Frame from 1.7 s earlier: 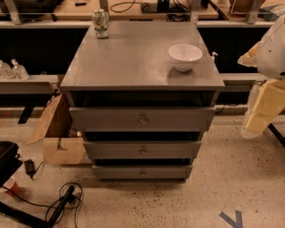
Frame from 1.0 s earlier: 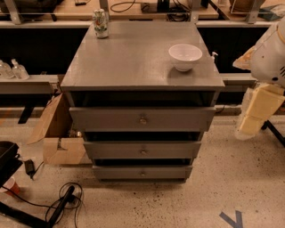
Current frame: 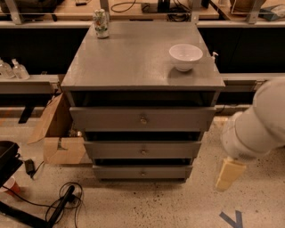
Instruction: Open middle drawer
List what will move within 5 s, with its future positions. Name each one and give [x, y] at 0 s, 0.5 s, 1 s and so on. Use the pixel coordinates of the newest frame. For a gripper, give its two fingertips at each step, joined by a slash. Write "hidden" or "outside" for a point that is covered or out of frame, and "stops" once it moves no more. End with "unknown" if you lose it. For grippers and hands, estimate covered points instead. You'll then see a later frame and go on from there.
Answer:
robot gripper: [215, 120]/[220, 188] [207, 124]/[211, 188] [199, 127]/[202, 188] [187, 136]/[193, 197] [173, 144]/[183, 199] [165, 146]/[174, 193] [162, 143]/[170, 186] [161, 139]/[167, 179] [163, 138]/[168, 172] [166, 139]/[170, 168] [169, 143]/[171, 160]

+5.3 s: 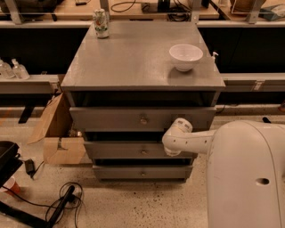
robot gripper: [170, 146]/[171, 154] [170, 147]/[171, 152] [170, 148]/[171, 152] [171, 148]/[171, 152] [171, 148]/[171, 152] [171, 148]/[171, 152] [171, 148]/[171, 152] [171, 148]/[171, 152] [171, 148]/[171, 152] [170, 145]/[171, 160] [169, 140]/[171, 167]

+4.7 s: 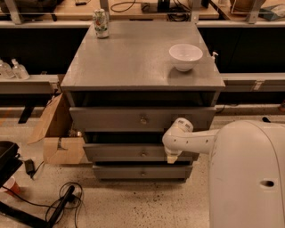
robot gripper: [169, 143]/[171, 163] [169, 139]/[172, 170] [169, 140]/[172, 168] [170, 146]/[172, 161] [172, 151]/[173, 157] [172, 152]/[173, 156] [172, 152]/[173, 156] [172, 152]/[173, 156] [172, 152]/[173, 156] [172, 151]/[173, 158] [171, 145]/[174, 169]

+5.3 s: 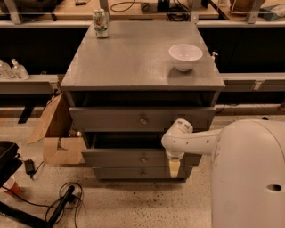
robot gripper: [170, 141]/[174, 177] [171, 141]/[174, 177] [171, 142]/[174, 177] [172, 148]/[174, 173] [173, 155]/[175, 164] [173, 156]/[175, 164] [173, 156]/[175, 164] [173, 156]/[175, 164] [173, 156]/[175, 164] [173, 153]/[174, 169] [172, 150]/[174, 174]

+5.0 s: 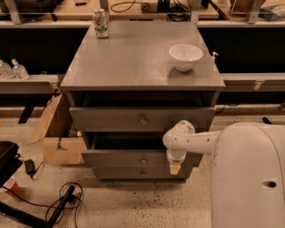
gray drawer with round knob: [142, 151] [142, 151] [142, 151] [143, 152] [143, 152] [143, 155] [142, 156] stops
robot gripper: [172, 150]/[174, 174] [172, 142]/[175, 182] [173, 143]/[175, 178] [173, 148]/[175, 173] [175, 156]/[176, 164] [176, 161]/[177, 166] [176, 163]/[177, 167] [177, 164]/[178, 168] stops

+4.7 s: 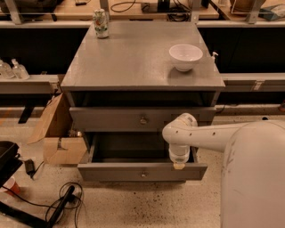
robot gripper: [178, 165]/[179, 169] [178, 165]/[179, 169] [178, 157]/[180, 173] [179, 149]/[182, 172] [183, 151]/[185, 156] [183, 149]/[184, 154] [179, 148]/[180, 152] [173, 148]/[174, 152] [170, 151]/[171, 155] [166, 154]/[167, 158] [165, 159]/[166, 163]

